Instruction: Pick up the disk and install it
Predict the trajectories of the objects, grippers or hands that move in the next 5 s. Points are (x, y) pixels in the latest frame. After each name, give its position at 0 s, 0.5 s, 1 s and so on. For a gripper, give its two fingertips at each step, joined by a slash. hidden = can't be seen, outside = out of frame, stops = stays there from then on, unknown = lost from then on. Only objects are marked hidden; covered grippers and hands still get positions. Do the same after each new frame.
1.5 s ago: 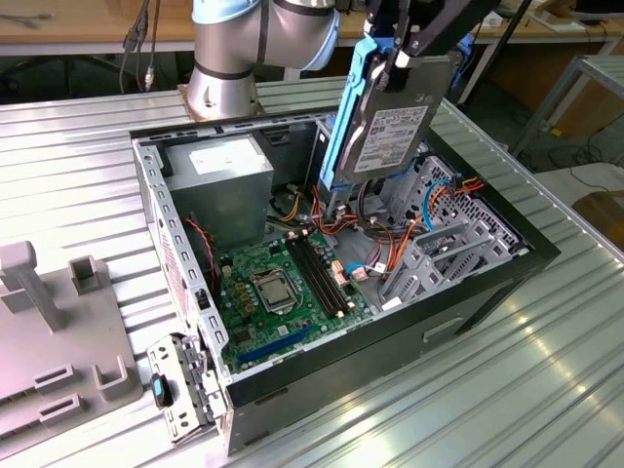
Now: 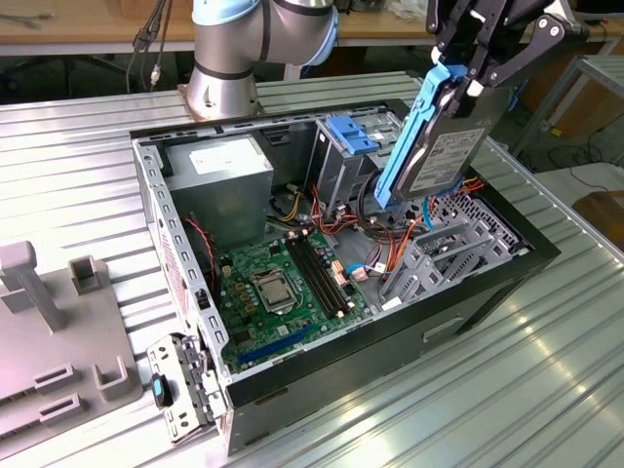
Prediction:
hard disk in blue caddy: (446, 136) (458, 143) (470, 151) (478, 157) (481, 161) (483, 164) (486, 168) (488, 171) (488, 176) (487, 180) (487, 184)
gripper: (442, 94)/(461, 111) (453, 104)/(472, 122) (468, 118)/(488, 137) (480, 119)/(499, 137) (485, 123)/(504, 140) (483, 129)/(502, 147) (484, 133)/(503, 150) (485, 137)/(504, 154) (486, 144)/(505, 162) (487, 149)/(505, 167) (485, 153)/(503, 171)

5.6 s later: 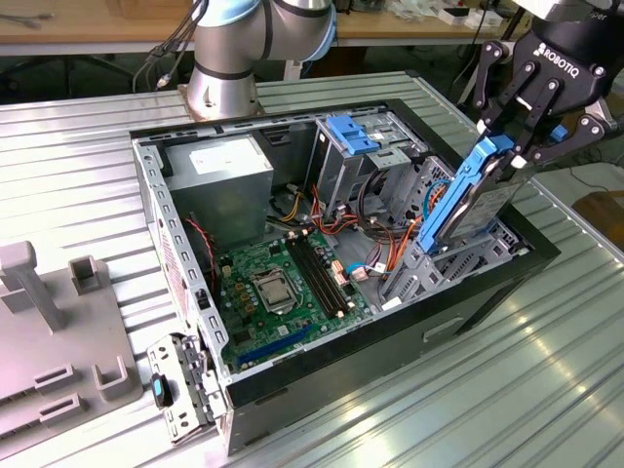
hard disk in blue caddy: (487, 189) (486, 191) (484, 194) (483, 196) (482, 197) (481, 199) (480, 201) (478, 203) (477, 205) stops
gripper: (484, 155)/(502, 173) (482, 158)/(500, 176) (481, 160)/(499, 178) (480, 162)/(498, 180) (478, 164)/(496, 182) (477, 166)/(495, 184) (476, 168)/(493, 186) (475, 170)/(492, 188) (473, 173)/(490, 191) stops

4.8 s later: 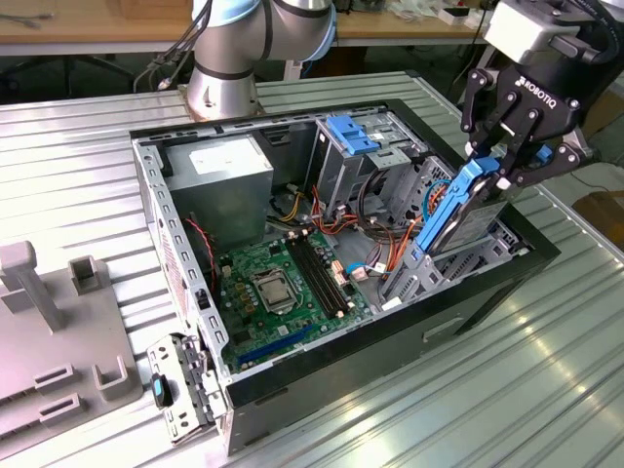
hard disk in blue caddy: (475, 208) (475, 208) (474, 209) (473, 211) (471, 213) (470, 215) (467, 217) (466, 219) (465, 221) stops
gripper: (472, 175)/(488, 192) (471, 175)/(488, 193) (471, 176)/(488, 194) (470, 178)/(486, 196) (467, 182)/(484, 200) (466, 185)/(482, 202) (464, 187)/(480, 204) (463, 189)/(479, 206) (461, 191)/(477, 209) stops

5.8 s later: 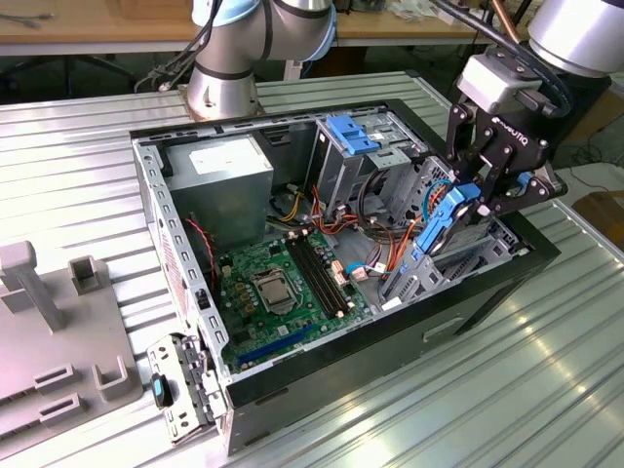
hard disk in blue caddy: (460, 227) (458, 229) (457, 232) (455, 234) (453, 237) (451, 240) (449, 242) (448, 244) (446, 246) (446, 248) (438, 258)
gripper: (456, 199)/(471, 216) (454, 202)/(469, 219) (453, 204)/(468, 221) (451, 207)/(466, 224) (449, 210)/(463, 227) (447, 213)/(461, 230) (446, 215)/(460, 232) (444, 217)/(458, 234) (442, 221)/(455, 238) stops

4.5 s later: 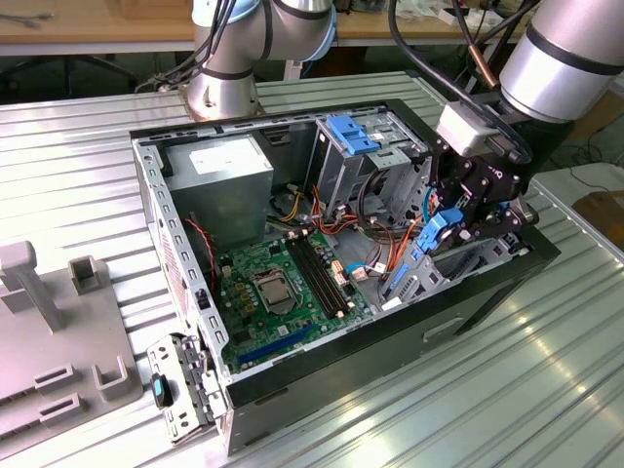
hard disk in blue caddy: (446, 248) (438, 258) (434, 264) stops
gripper: (441, 221)/(455, 238) (441, 220)/(456, 239) (440, 219)/(458, 240) (453, 224)/(459, 231) (465, 224)/(465, 225) (468, 223)/(469, 223) (468, 223)/(469, 223) (471, 222)/(471, 223) (478, 219)/(478, 219) (480, 216)/(480, 216) (481, 213)/(481, 214)

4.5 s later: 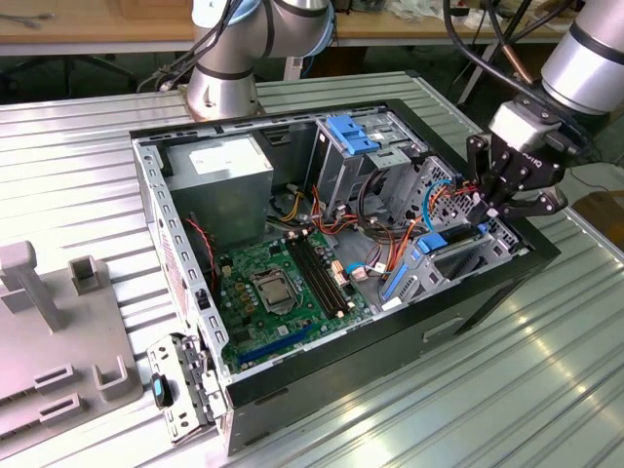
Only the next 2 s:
gripper: (480, 216)/(480, 216) (481, 213)/(481, 214) (480, 205)/(481, 206) (482, 199)/(482, 200) (482, 196)/(482, 196)

